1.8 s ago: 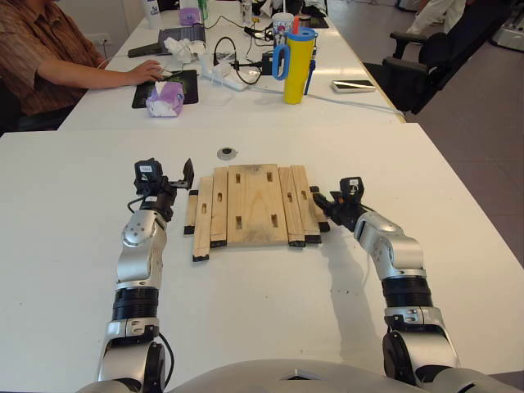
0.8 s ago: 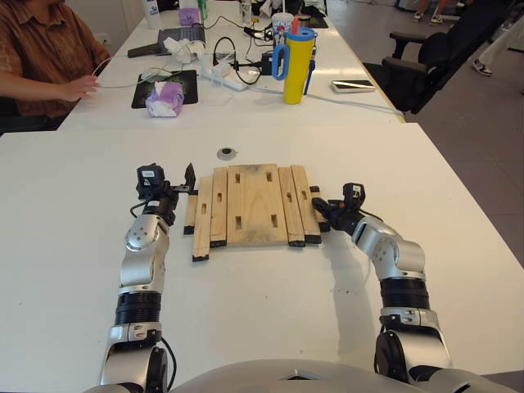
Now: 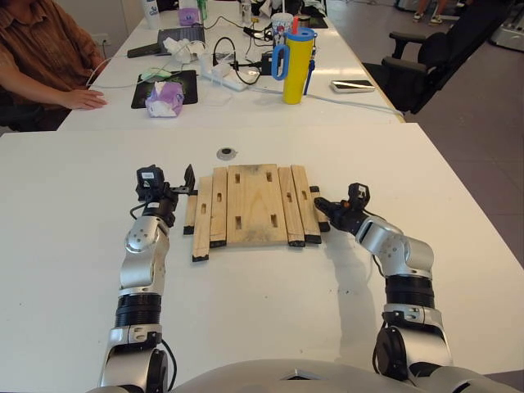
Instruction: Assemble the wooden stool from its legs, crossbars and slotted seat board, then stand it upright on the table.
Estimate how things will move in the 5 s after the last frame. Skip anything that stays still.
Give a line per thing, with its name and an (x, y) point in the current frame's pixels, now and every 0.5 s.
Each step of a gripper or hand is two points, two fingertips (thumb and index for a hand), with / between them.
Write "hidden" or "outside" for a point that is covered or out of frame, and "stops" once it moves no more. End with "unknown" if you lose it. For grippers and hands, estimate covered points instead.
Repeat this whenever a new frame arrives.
short wooden crossbar with black ends: (319, 209) (320, 209) (318, 209) (302, 190) (286, 172) (270, 154) (248, 151) (226, 147) (202, 171) (199, 178) (198, 181)
left gripper: (155, 165)/(191, 164) (153, 165)/(190, 164) (152, 165)/(188, 163) (188, 148)/(213, 146) (223, 131)/(239, 130) (259, 114)/(264, 113) (229, 115)/(236, 114) (200, 116)/(208, 115) (176, 147)/(184, 146) (176, 154)/(184, 154) (175, 157)/(182, 157)
right gripper: (314, 198)/(327, 202) (315, 203)/(330, 205) (311, 212)/(327, 207) (296, 196)/(311, 190) (281, 179)/(295, 172) (266, 163)/(279, 155) (271, 172)/(287, 162) (277, 181)/(294, 169) (286, 179)/(305, 170) (279, 178)/(298, 170) (276, 176)/(295, 168)
hand on the left: (97, 93)/(106, 101) outside outside outside outside (141, 46)/(147, 51) stops
hand on the right: outside outside outside outside outside (133, 40)/(144, 47) (138, 38)/(147, 43) (143, 36)/(151, 40) (146, 37)/(152, 41) stops

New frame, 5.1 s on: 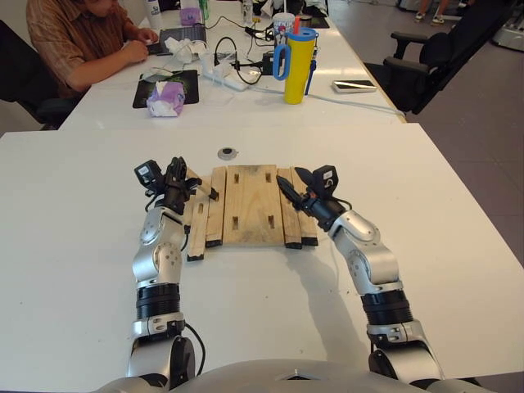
short wooden crossbar with black ends: (198, 181) (201, 183) (206, 178) stops
left gripper: (174, 157)/(182, 157) (180, 158)/(187, 158) (196, 153)/(202, 153) (203, 160)/(212, 160) (194, 166)/(213, 165) (190, 103)/(217, 101) (192, 121)/(218, 120) (193, 122)/(220, 122) (176, 96)/(205, 94) (182, 127)/(208, 126) (198, 168)/(215, 168)
right gripper: (276, 175)/(295, 167) (274, 175)/(292, 168) (272, 179)/(289, 170) (271, 182)/(289, 173) (270, 181)/(288, 172) (270, 178)/(288, 169) (269, 178)/(287, 169) (268, 178)/(284, 169) (267, 178)/(284, 169) (265, 182)/(283, 172) (265, 185)/(282, 176)
hand on the right: (147, 38)/(156, 42) (148, 38)/(157, 43) (147, 38)/(155, 43) (143, 38)/(149, 42) (142, 37)/(146, 42) (141, 37)/(146, 42) (142, 38)/(147, 43) (144, 40)/(150, 45) (142, 39)/(149, 44) stops

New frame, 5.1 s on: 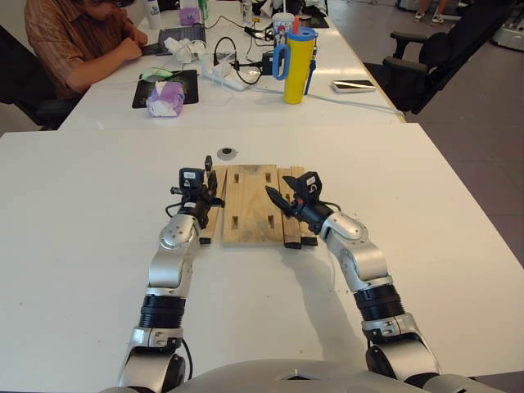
short wooden crossbar with black ends: (210, 178) (202, 122) (236, 103) (247, 111) (263, 119) (280, 127) (272, 170) (256, 179) (247, 193) stops
slotted wooden leg: (212, 205) (213, 154) (261, 148) (273, 157) (294, 158) (316, 157) (309, 184) (296, 179) (287, 190) (289, 189) (285, 188)
left gripper: (199, 171)/(215, 170) (192, 118)/(202, 115) (229, 94)/(236, 92) (240, 99)/(247, 98) (232, 142)/(241, 145) (219, 195)/(230, 202) (246, 227)/(255, 246) (248, 227)/(255, 248) (247, 224)/(256, 243) (245, 223)/(255, 240) (236, 227)/(249, 244)
right gripper: (265, 186)/(282, 176) (280, 169)/(301, 163) (305, 128)/(298, 142) (311, 122)/(301, 134) (322, 124)/(318, 135) (334, 128)/(339, 138) (315, 161)/(317, 152) (296, 166)/(296, 150) (284, 196)/(289, 172) (287, 208)/(298, 186) (279, 216)/(295, 207)
hand on the left: (136, 42)/(142, 50) (137, 42)/(142, 50) (137, 42)/(142, 50) (135, 42)/(141, 50) (138, 41)/(143, 49) (141, 41)/(147, 48) (138, 42)/(144, 50) (148, 47)/(156, 54) (151, 51)/(158, 57) (150, 51)/(157, 57) (145, 53)/(152, 60)

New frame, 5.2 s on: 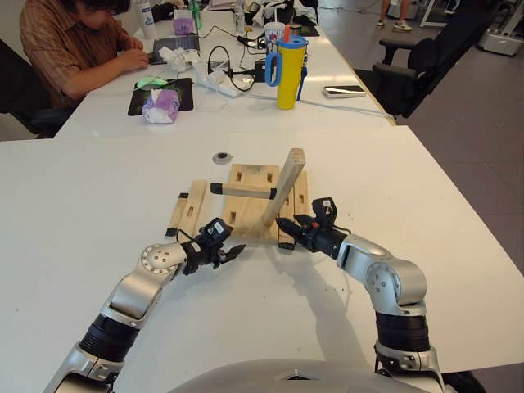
short wooden crossbar with black ends: (244, 191) (242, 191) (240, 191) (242, 190) (244, 191) (249, 194) (257, 194) (251, 191) stops
slotted wooden leg: (283, 188) (282, 188) (279, 189) (282, 189) (284, 189) (289, 189) (296, 188) (292, 185) stops
slotted wooden leg: (287, 209) (286, 209) (284, 210) (285, 210) (288, 211) (296, 211) (303, 202) (314, 150) (319, 63) (287, 113) (255, 162)
slotted wooden leg: (302, 208) (309, 206) (318, 204) (321, 203) stops
left gripper: (232, 228)/(246, 245) (223, 229)/(237, 244) (210, 229)/(226, 242) (211, 227)/(226, 241) (216, 230)/(230, 246) (222, 235)/(236, 251) (223, 235)/(238, 252) (202, 212)/(215, 227) (199, 186)/(213, 202) (218, 164)/(225, 174) (236, 141)/(237, 146)
right gripper: (276, 219)/(293, 215) (282, 226)/(299, 224) (291, 230)/(309, 230) (291, 221)/(311, 220) (283, 226)/(301, 226) (291, 233)/(306, 232) (297, 217)/(312, 217) (307, 171)/(324, 171) (317, 97)/(337, 96) (302, 154)/(316, 144) (287, 211)/(296, 193)
hand on the left: (143, 53)/(150, 61) (139, 54)/(145, 61) (137, 56)/(142, 64) (139, 54)/(146, 62) (140, 54)/(147, 62) (141, 54)/(147, 63) (140, 53)/(146, 62) (135, 46)/(142, 54) stops
hand on the right: (136, 44)/(142, 49) (137, 47)/(143, 52) (139, 50)/(145, 56) (142, 49)/(148, 54) (145, 50)/(152, 55) (147, 49)/(154, 55) (145, 49)/(152, 55) (141, 41)/(148, 46) stops

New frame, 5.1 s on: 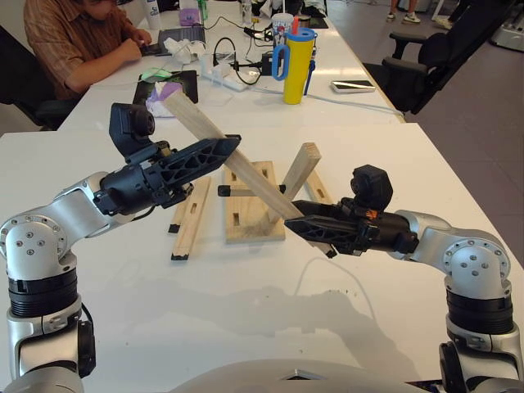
slotted wooden seat board: (253, 201) (253, 201) (254, 201) (257, 199) (260, 197) (260, 196) (265, 197) (270, 198) stops
short wooden crossbar with black ends: (251, 191) (251, 191) (252, 191) (259, 188) (266, 185) (268, 184) (271, 184) (276, 183) (278, 184) (278, 186) (276, 188)
slotted wooden leg: (293, 183) (293, 183) (294, 183) (299, 178) (304, 173) (305, 172) (310, 173) (315, 174) (317, 174) (317, 175) (313, 176)
slotted wooden leg: (249, 172) (234, 201) (166, 179) (187, 181) (207, 184) (216, 184) (228, 185) (238, 185) stops
left gripper: (240, 137)/(240, 141) (224, 170)/(227, 175) (156, 160)/(165, 163) (178, 162)/(187, 169) (201, 165)/(210, 176) (214, 167)/(221, 182) (230, 167)/(238, 185) (242, 168)/(251, 186) stops
right gripper: (284, 223)/(292, 202) (284, 218)/(282, 203) (246, 227)/(262, 219) (245, 230)/(261, 220) (244, 233)/(261, 222) (243, 235)/(259, 223) (242, 235)/(259, 222) (250, 220)/(264, 210) (261, 198)/(272, 191) (260, 192)/(269, 186) (265, 205)/(271, 202)
hand on the left: (136, 43)/(142, 51) (136, 43)/(142, 51) (138, 43)/(143, 51) (137, 43)/(143, 51) (136, 43)/(142, 51) (136, 43)/(142, 51) (140, 44)/(147, 53) (145, 46)/(151, 55) (148, 50)/(154, 58) (147, 51)/(153, 59) (142, 51)/(148, 59)

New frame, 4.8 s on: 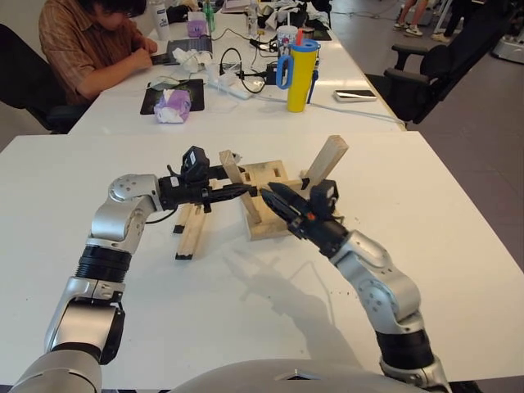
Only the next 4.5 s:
slotted wooden seat board: (272, 199) (270, 199) (271, 196) (272, 197) (271, 197) (268, 195) (267, 195) (266, 193) (269, 187) (272, 183)
short wooden crossbar with black ends: (278, 188) (275, 187) (277, 185) (277, 185) (277, 185) (274, 184) (274, 184) (273, 181) (274, 175) (274, 170)
slotted wooden leg: (316, 176) (313, 176) (316, 174) (317, 174) (317, 173) (314, 171) (312, 171) (312, 170) (312, 167) (313, 163)
slotted wooden leg: (241, 187) (237, 185) (238, 183) (239, 184) (239, 184) (237, 183) (236, 183) (235, 181) (236, 171) (237, 163)
left gripper: (245, 170)/(252, 188) (230, 169)/(238, 187) (203, 170)/(215, 189) (174, 39)/(196, 45) (249, 96)/(266, 104) (239, 78)/(256, 77) (176, 56)/(204, 59) (185, 188)/(204, 187) (187, 170)/(208, 170) (182, 160)/(204, 160)
right gripper: (260, 189)/(268, 183) (267, 214)/(272, 212) (265, 215)/(269, 214) (265, 213)/(269, 211) (264, 211)/(268, 210) (262, 208)/(266, 207) (261, 211)/(265, 210) (244, 217)/(248, 214) (224, 197)/(228, 195) (261, 189)/(265, 187)
hand on the left: (147, 52)/(152, 60) (140, 49)/(146, 57) (140, 45)/(146, 53) (141, 46)/(147, 54) (142, 47)/(148, 55) (138, 43)/(143, 51) outside (150, 43)/(158, 52) (147, 42)/(153, 48) (147, 41)/(153, 47)
hand on the right: (148, 47)/(154, 52) (143, 45)/(148, 50) (143, 40)/(148, 45) (144, 40)/(149, 45) (145, 41)/(150, 46) (142, 38)/(148, 43) (145, 39)/(152, 43) (143, 36)/(150, 39) (145, 36)/(152, 40) (147, 36)/(155, 40)

